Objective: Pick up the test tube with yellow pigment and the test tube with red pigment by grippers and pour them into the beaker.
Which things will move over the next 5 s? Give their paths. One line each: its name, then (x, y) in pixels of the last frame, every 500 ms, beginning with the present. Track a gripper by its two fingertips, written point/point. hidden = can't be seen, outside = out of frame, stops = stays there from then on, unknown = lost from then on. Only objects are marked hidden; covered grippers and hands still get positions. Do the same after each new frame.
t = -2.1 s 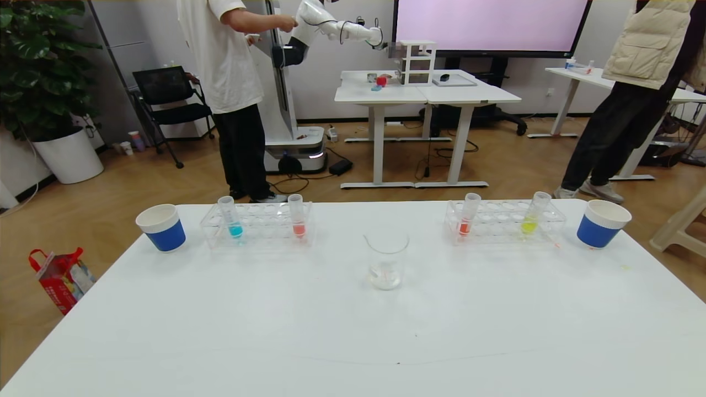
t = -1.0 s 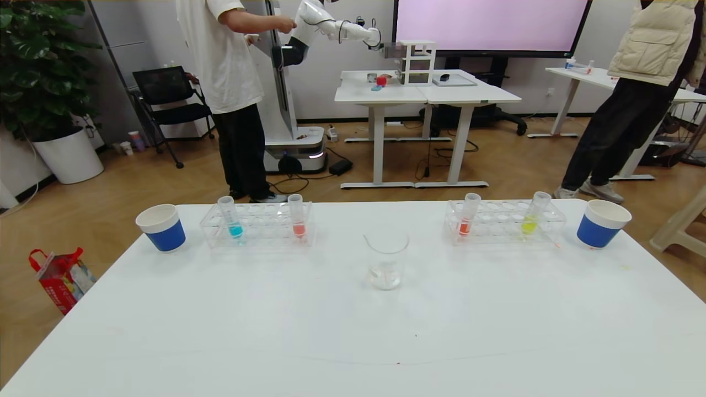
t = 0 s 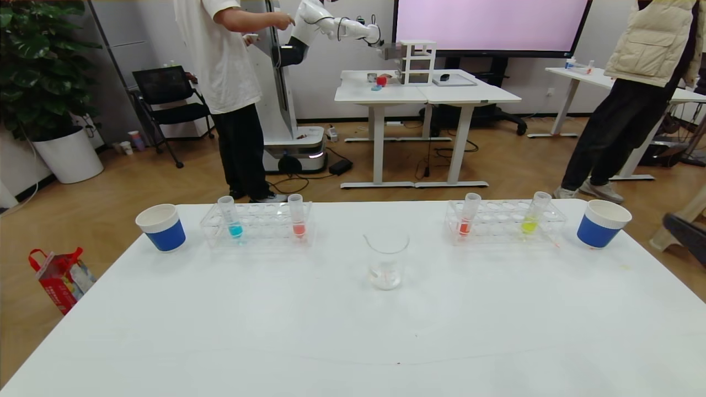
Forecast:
test tube with yellow pigment: (535, 215) (535, 215) (535, 215) (535, 215) (535, 215) (538, 211) (544, 199) (546, 172) (506, 159) (445, 158) (416, 182)
robot's right gripper: (676, 212)/outside (591, 177)/(652, 176) (542, 195)/(588, 194) (520, 195)/(559, 191) (514, 194)/(551, 191) (527, 190)/(539, 189) (535, 176)/(546, 175) (545, 146)/(557, 145) (494, 127)/(505, 122) (427, 136)/(437, 125) (392, 174)/(400, 160)

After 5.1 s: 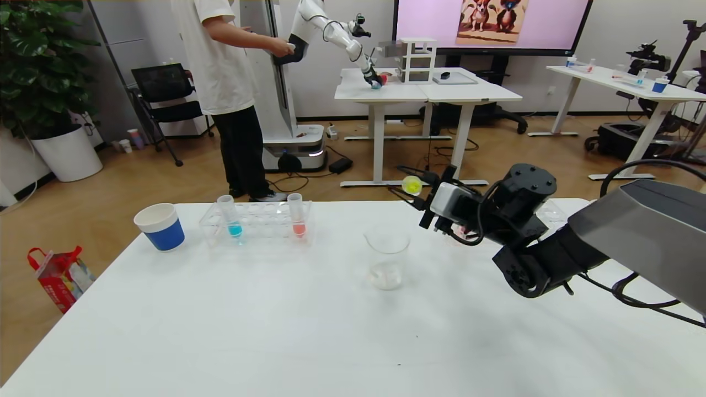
test tube with yellow pigment: (413, 185) (404, 193) (402, 194) (400, 190) (400, 191) (400, 193) (399, 194) (400, 192) (410, 179) (437, 164) (457, 175)
robot's right gripper: (390, 177)/(397, 164) (381, 190)/(387, 175) (376, 195)/(380, 181) (375, 192)/(379, 178) (377, 194)/(380, 182) (375, 199)/(376, 188) (376, 200)/(377, 189) (375, 200)/(376, 190) (381, 175)/(386, 160) (417, 139)/(431, 131) (439, 149)/(452, 146)

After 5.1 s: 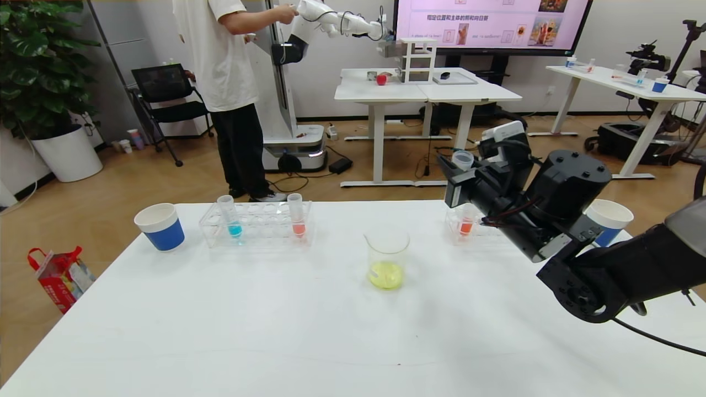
test tube with yellow pigment: (460, 176) (515, 176) (594, 168) (614, 177) (624, 190) (617, 203) (613, 212) (610, 217) stops
robot's right gripper: (442, 151)/(455, 147) (497, 154)/(510, 152) (581, 140)/(595, 140) (619, 143)/(634, 144) (619, 162)/(633, 164) (611, 176)/(625, 178) (599, 176)/(635, 180) (580, 159)/(627, 162) (525, 140)/(571, 138) (572, 103)/(629, 101) outside

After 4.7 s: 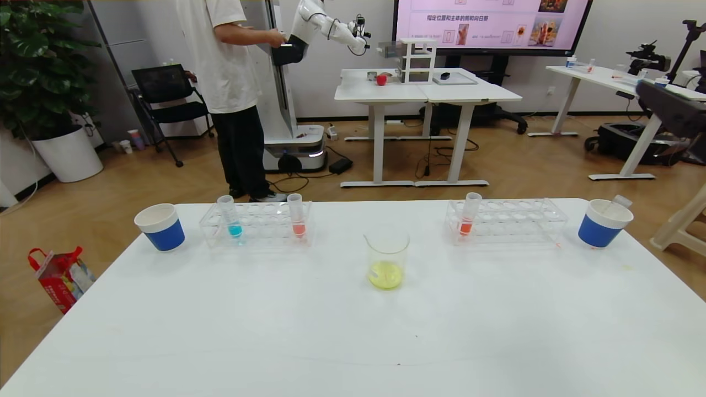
robot's left gripper: outside outside outside outside outside outside outside/(71, 253) (128, 189)/(196, 186) (204, 200)/(262, 200) (244, 212)/(297, 212) (265, 218)/(313, 219)
robot's right gripper: (644, 77)/outside outside outside outside outside stops

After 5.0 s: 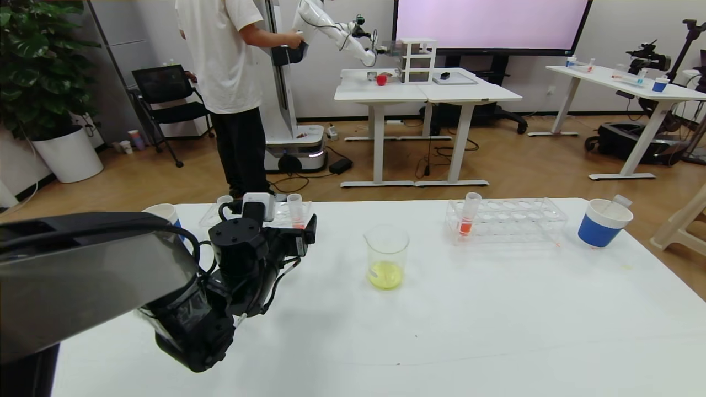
test tube with red pigment: (298, 217) (298, 217) (298, 217) (296, 212) (295, 197) (301, 173) (333, 174) (360, 184) (371, 190) (373, 193) (373, 197)
robot's left gripper: (265, 218)/(313, 219) (274, 200)/(318, 199) (276, 204)/(319, 204) (293, 204)/(305, 204) (290, 186)/(302, 187) (294, 158)/(306, 159) (341, 153)/(352, 161) (371, 174)/(379, 187) (389, 181)/(393, 195) (389, 186)/(391, 199) (389, 195)/(390, 206)

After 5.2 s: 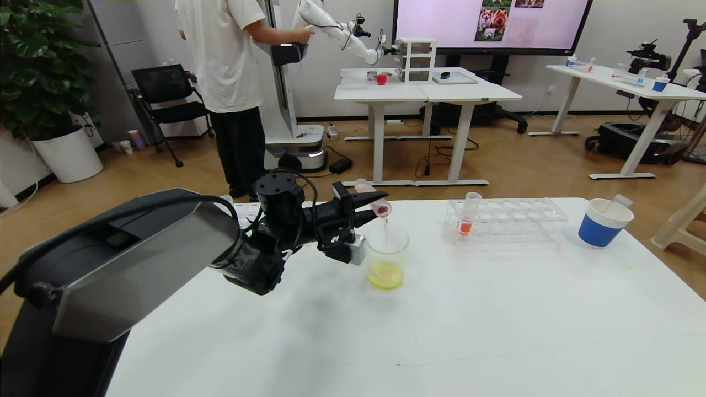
test tube with red pigment: (373, 198) (372, 195) (372, 195) (362, 182) (345, 165) (310, 163) (243, 157) (163, 161) (154, 183) (151, 206) (157, 221)
robot's left gripper: (389, 196)/(389, 207) (388, 196)/(387, 206) (389, 196)/(387, 206) (391, 180)/(393, 193) (347, 137)/(360, 142) (315, 149)/(328, 149) (246, 138)/(259, 137) (136, 147)/(150, 145) (129, 172)/(142, 169) (143, 188)/(156, 185) (128, 183)/(174, 173)

